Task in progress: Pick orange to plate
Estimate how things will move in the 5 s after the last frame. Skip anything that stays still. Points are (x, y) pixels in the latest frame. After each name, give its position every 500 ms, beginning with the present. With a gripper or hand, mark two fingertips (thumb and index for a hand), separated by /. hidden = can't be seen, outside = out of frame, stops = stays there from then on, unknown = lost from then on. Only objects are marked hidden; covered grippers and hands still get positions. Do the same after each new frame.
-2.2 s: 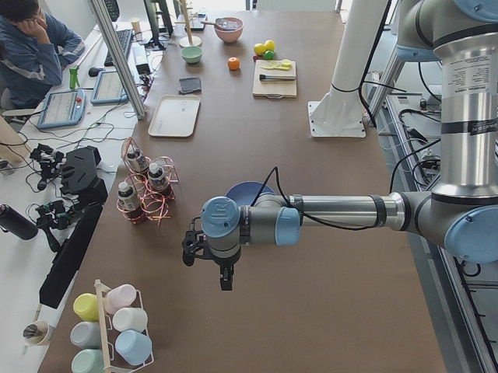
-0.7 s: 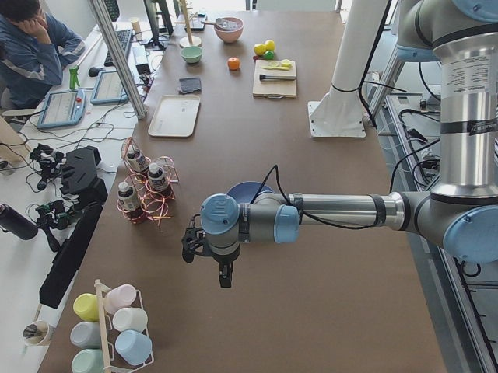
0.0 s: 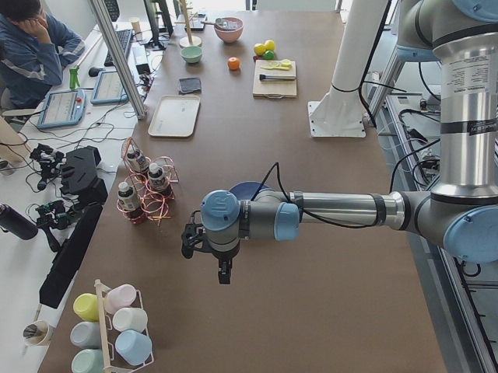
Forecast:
blue plate: (252, 205) (252, 205) (252, 205) (252, 205) (252, 205) (252, 204) (253, 202) (244, 179) (234, 153) (232, 130) (234, 120)
human hand on the left: (21, 23)/(34, 20) (28, 22)/(39, 18) (35, 20)/(43, 16) (42, 18)/(48, 13) (40, 19)/(45, 13) (37, 18)/(41, 10) (34, 15)/(37, 4) stops
human hand on the right: (39, 17)/(37, 19) (40, 17)/(40, 17) (42, 16)/(43, 15) (43, 16)/(47, 13) (42, 16)/(45, 11) (40, 14)/(42, 8) (39, 12)/(39, 3) stops
robot's left gripper: (226, 277)/(229, 248) (219, 259)/(224, 230) (204, 240)/(216, 214) (219, 237)/(229, 213) (234, 239)/(240, 217) (241, 237)/(247, 217) (243, 229)/(245, 225) (243, 213)/(244, 212) (226, 177)/(226, 177) (223, 147)/(223, 146) (235, 131)/(235, 130)
robot's right gripper: (253, 9)/(253, 3) (252, 10)/(250, 4) (245, 10)/(243, 4) (240, 21)/(239, 15) (239, 31)/(238, 25) stops

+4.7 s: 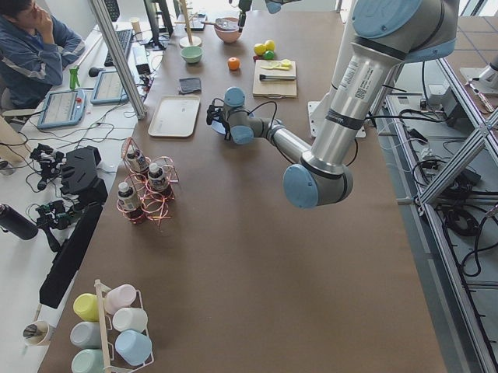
robot's left gripper: (229, 136)/(229, 135) (235, 131)/(235, 130) (225, 138)/(227, 127) (215, 177)/(221, 158) (200, 226)/(212, 204) (210, 269)/(223, 241) (215, 276)/(228, 248) stops
robot's right gripper: (239, 32)/(239, 26) (239, 32)/(239, 26) (237, 33)/(236, 28) (231, 43)/(231, 37) (228, 53)/(228, 45) (228, 60)/(227, 51) (230, 61)/(230, 52) (232, 65)/(232, 56) (232, 68)/(232, 59) stops

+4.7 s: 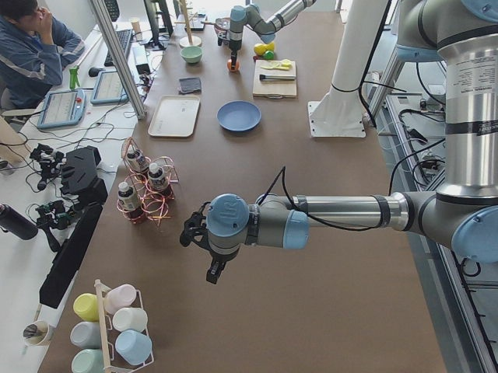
orange: (233, 65) (232, 75) (231, 86) (235, 102) (238, 116) stops
robot's left gripper: (216, 275)/(229, 247) (217, 276)/(230, 248) (220, 279)/(232, 251) (224, 281)/(235, 253) (228, 283)/(239, 255) (228, 283)/(239, 255) (228, 284)/(239, 255) (230, 286)/(240, 258) (233, 287)/(240, 257) (229, 276)/(234, 247) (228, 272)/(232, 244)
robot's right gripper: (233, 69)/(233, 62) (228, 71)/(229, 64) (228, 91)/(233, 84) (235, 117)/(240, 108) (236, 122)/(240, 112) (236, 122)/(239, 112) (232, 117)/(236, 106) (218, 91)/(221, 81) (215, 54)/(216, 44) (228, 25)/(225, 16) (242, 9)/(240, 0)

